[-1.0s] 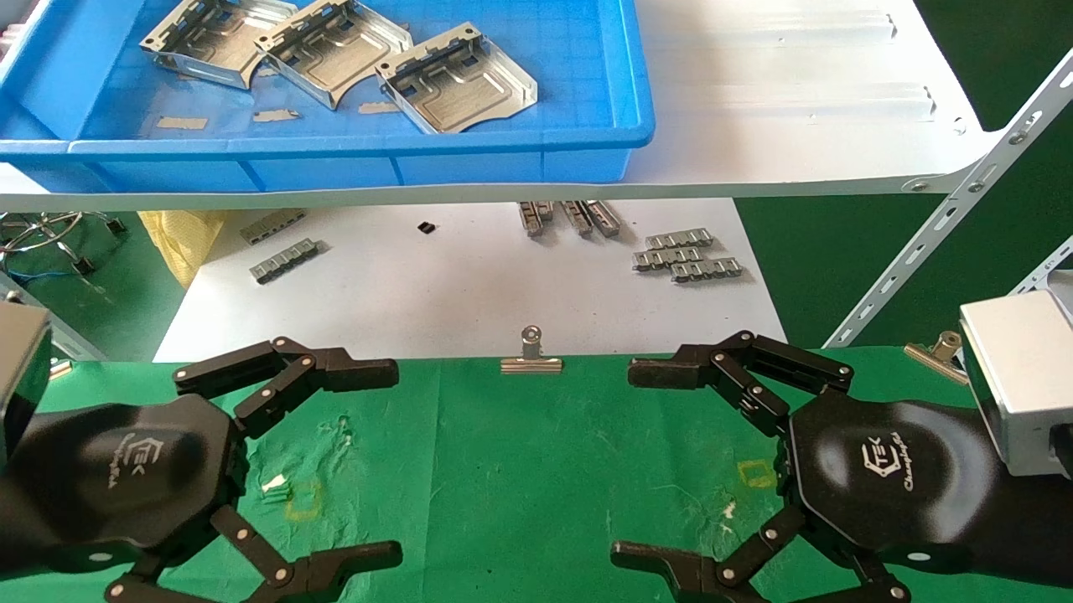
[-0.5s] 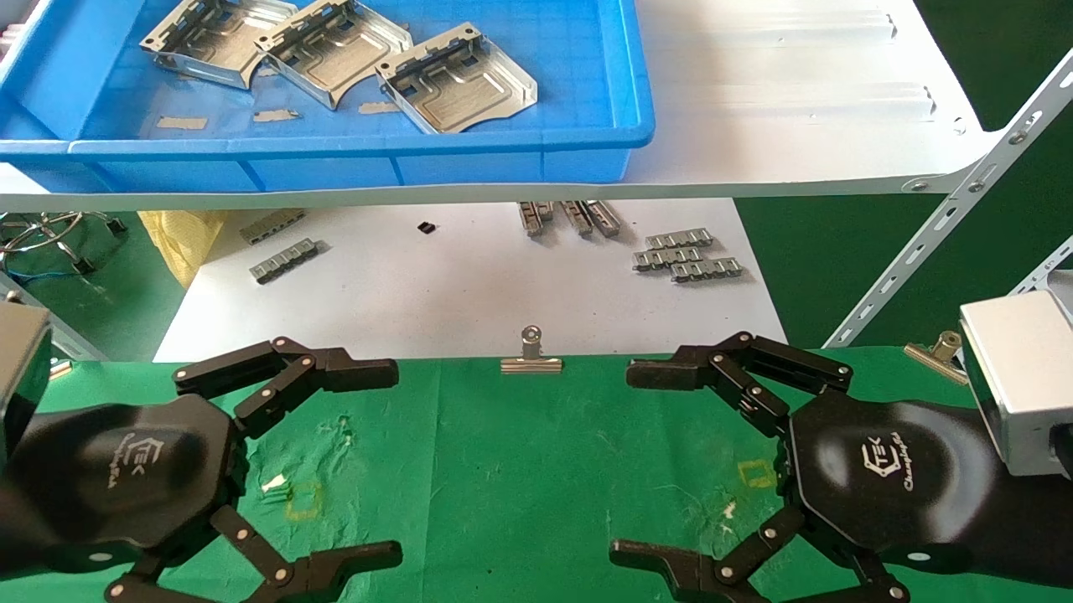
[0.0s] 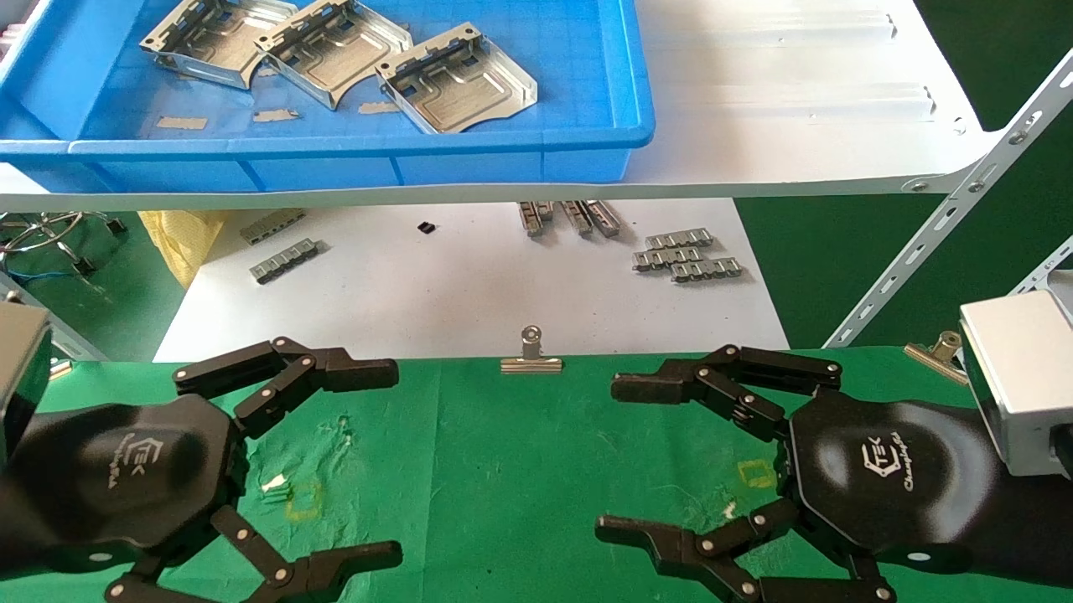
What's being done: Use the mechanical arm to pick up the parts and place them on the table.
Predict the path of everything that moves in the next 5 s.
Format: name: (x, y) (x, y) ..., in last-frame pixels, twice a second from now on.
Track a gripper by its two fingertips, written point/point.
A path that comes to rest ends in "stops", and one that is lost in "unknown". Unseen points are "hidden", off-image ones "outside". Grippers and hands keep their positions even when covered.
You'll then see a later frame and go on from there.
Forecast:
stamped metal bracket: (335, 49) (335, 49) (335, 49) (335, 49) (335, 49) (336, 48) (337, 47) (327, 30) (347, 0) (344, 210) (340, 420)
robot's left gripper: (402, 521)/(396, 375) (402, 521)/(396, 375) (401, 468)/(390, 334) (394, 119)/(348, 41) (371, 4)/outside (329, 27)/outside (316, 23)/outside outside outside (364, 89)/(359, 74) (345, 359)/(345, 346)
robot's right gripper: (674, 514)/(674, 397) (659, 480)/(660, 420) (654, 456)/(655, 441) (654, 452)/(654, 445) (654, 453)/(654, 444) (656, 468)/(656, 430) (667, 500)/(667, 405) (681, 524)/(680, 390) stops

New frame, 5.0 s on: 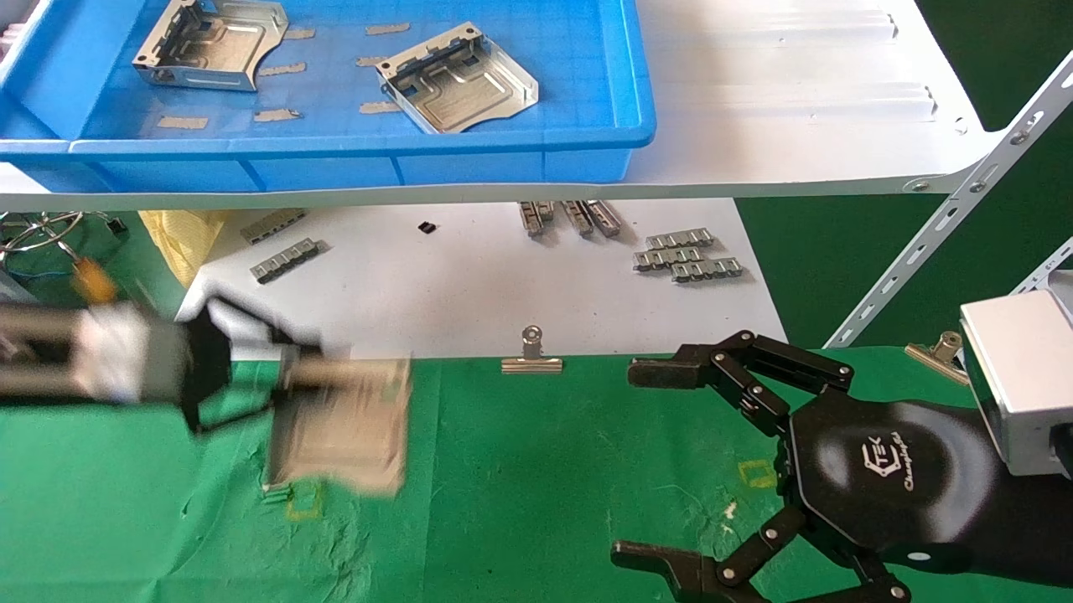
stamped metal bracket: (340, 420) (331, 442) (322, 464) (317, 477) stops
robot's left gripper: (345, 359)/(345, 346) (314, 433)/(316, 422) (309, 440)/(312, 424) (313, 422)/(314, 384) (315, 412)/(307, 347) (334, 410)/(323, 334) (365, 401)/(349, 320) (385, 410)/(367, 317) (398, 464)/(386, 344) (403, 538)/(399, 384) (403, 528)/(397, 379)

